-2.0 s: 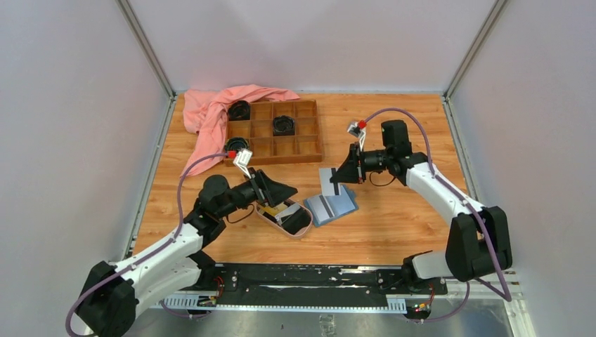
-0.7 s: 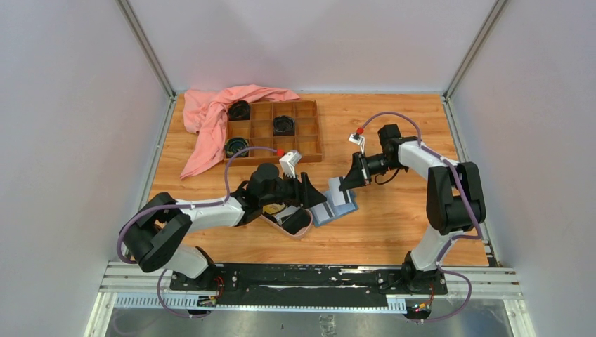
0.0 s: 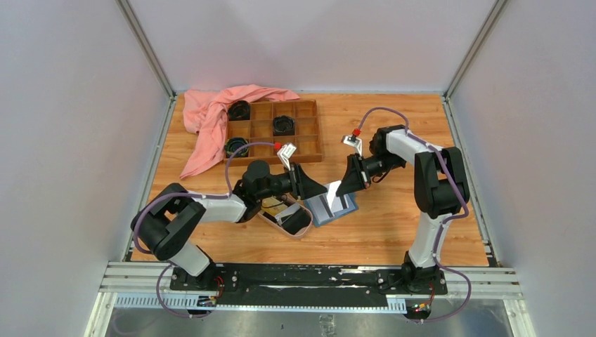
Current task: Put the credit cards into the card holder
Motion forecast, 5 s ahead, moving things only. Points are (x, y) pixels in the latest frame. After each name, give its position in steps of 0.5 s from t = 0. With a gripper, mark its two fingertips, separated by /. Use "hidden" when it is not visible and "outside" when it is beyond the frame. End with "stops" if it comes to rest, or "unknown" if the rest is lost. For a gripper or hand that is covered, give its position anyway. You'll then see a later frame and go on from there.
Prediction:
grey credit card with black stripe: (333, 194) (333, 190) (322, 196) (319, 195) (321, 201) (323, 201) (325, 202) (328, 203) (330, 204) (333, 206) (338, 207)
robot's left gripper: (324, 188)/(327, 189) (329, 190)/(329, 190) (316, 190)/(316, 190) (313, 188)/(313, 188) (315, 194)/(315, 194) (317, 194)/(317, 194) (318, 195)/(318, 195) (320, 196)/(320, 196) (324, 197)/(324, 197) (325, 200)/(325, 200) (329, 201)/(330, 201)
robot's right gripper: (336, 193)/(336, 193) (336, 194)/(336, 194) (340, 194)/(339, 191) (347, 186)/(349, 184) (346, 188)/(347, 187) stops

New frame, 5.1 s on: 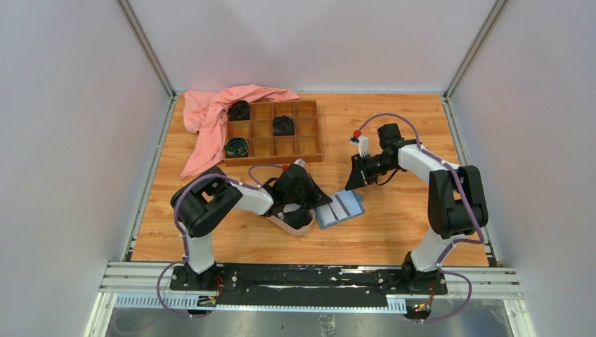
robot's left gripper: (331, 200)/(331, 200) (332, 202)/(334, 200) (330, 203)/(336, 199) (325, 203)/(332, 201) (320, 205)/(322, 204) (322, 204)/(324, 204) stops
robot's right gripper: (345, 188)/(347, 188) (346, 189)/(347, 188) (344, 189)/(346, 188) (343, 189)/(345, 186) (333, 202)/(333, 202) (328, 208)/(328, 208) (331, 207)/(331, 207) (339, 201)/(339, 201) (333, 205)/(333, 205) (341, 208)/(341, 208) (339, 207)/(339, 207)

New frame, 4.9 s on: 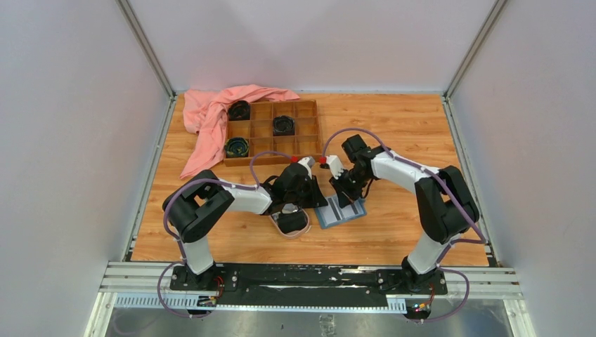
robot's left gripper: (325, 203)/(327, 203) (323, 202)/(326, 202) (312, 177)/(317, 180) (271, 181)/(293, 192) (304, 205)/(317, 212) (322, 209)/(326, 211) (326, 209)/(330, 211) stops
robot's right gripper: (340, 206)/(340, 206) (341, 200)/(343, 197) (349, 198)/(357, 176) (344, 208)/(353, 198) (346, 208)/(355, 202) (346, 207)/(353, 203) (344, 207)/(352, 203) (340, 205)/(345, 203) (347, 202)/(355, 200) (344, 204)/(350, 204) (341, 203)/(344, 203)

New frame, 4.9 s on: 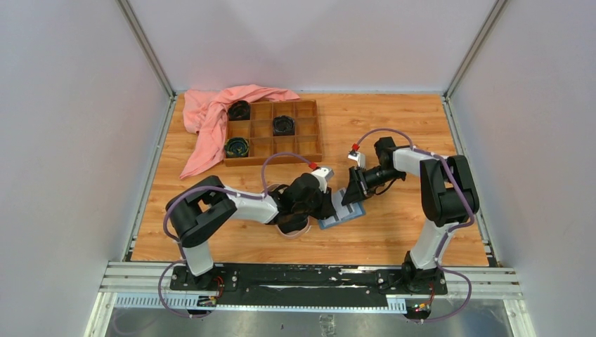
robot's left gripper: (333, 210)/(336, 211) (322, 204)/(332, 207) (321, 201)/(332, 202) (322, 201)/(329, 202) (325, 207)/(327, 207) (318, 196)/(320, 196) (289, 182)/(307, 193) (269, 178)/(293, 190) (270, 189)/(292, 203) (274, 192)/(293, 209) (273, 193)/(292, 209)
robot's right gripper: (342, 203)/(345, 203) (339, 202)/(341, 202) (335, 207)/(336, 207) (336, 209)/(337, 209) (335, 214)/(336, 213) (341, 200)/(342, 196) (347, 191)/(353, 174) (346, 176)/(361, 154) (335, 198)/(340, 175) (328, 203)/(332, 179) (322, 186)/(330, 163)

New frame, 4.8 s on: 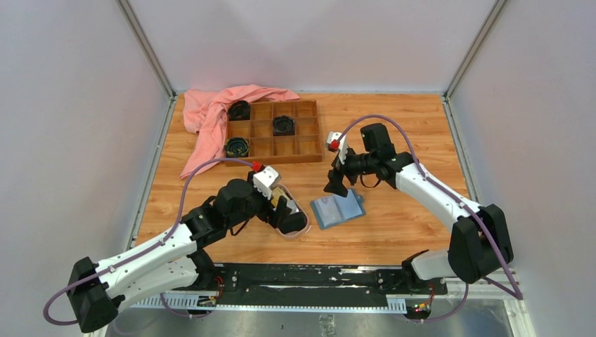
robot's left gripper: (272, 192)/(291, 208) (275, 190)/(295, 206) (275, 190)/(295, 207) (272, 193)/(292, 209) (271, 192)/(291, 208) (270, 193)/(291, 209) (270, 193)/(291, 209) (270, 193)/(290, 209) (270, 193)/(291, 209) (273, 194)/(292, 210) (284, 195)/(297, 205)
robot's right gripper: (324, 189)/(331, 166) (317, 195)/(317, 169) (306, 220)/(297, 195) (291, 201)/(292, 175) (281, 207)/(284, 184) (278, 191)/(281, 170) (275, 191)/(278, 173) (273, 180)/(277, 166) (284, 191)/(286, 172) (303, 192)/(306, 169) (327, 185)/(333, 163)

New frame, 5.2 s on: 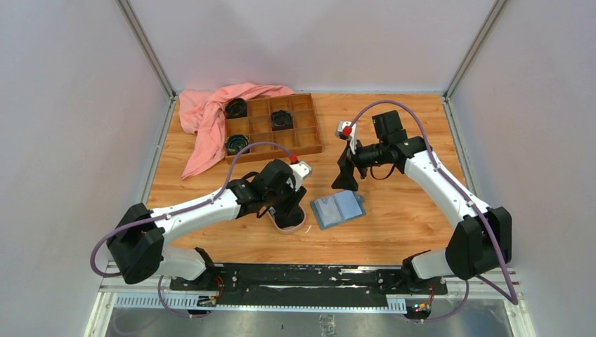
robot's left gripper: (287, 198)/(297, 207) (291, 207)/(297, 215) (293, 208)/(293, 208) (289, 201)/(295, 208) (294, 209)/(296, 211) (293, 203)/(293, 203) (288, 201)/(288, 201) stops
robot's right gripper: (332, 186)/(337, 164) (331, 188)/(336, 167) (331, 189)/(335, 167) (330, 191)/(333, 170) (330, 191)/(333, 170) (329, 192)/(331, 172) (326, 197)/(326, 174) (318, 195)/(319, 177) (303, 205)/(301, 187) (292, 201)/(291, 188) (289, 202)/(289, 201)

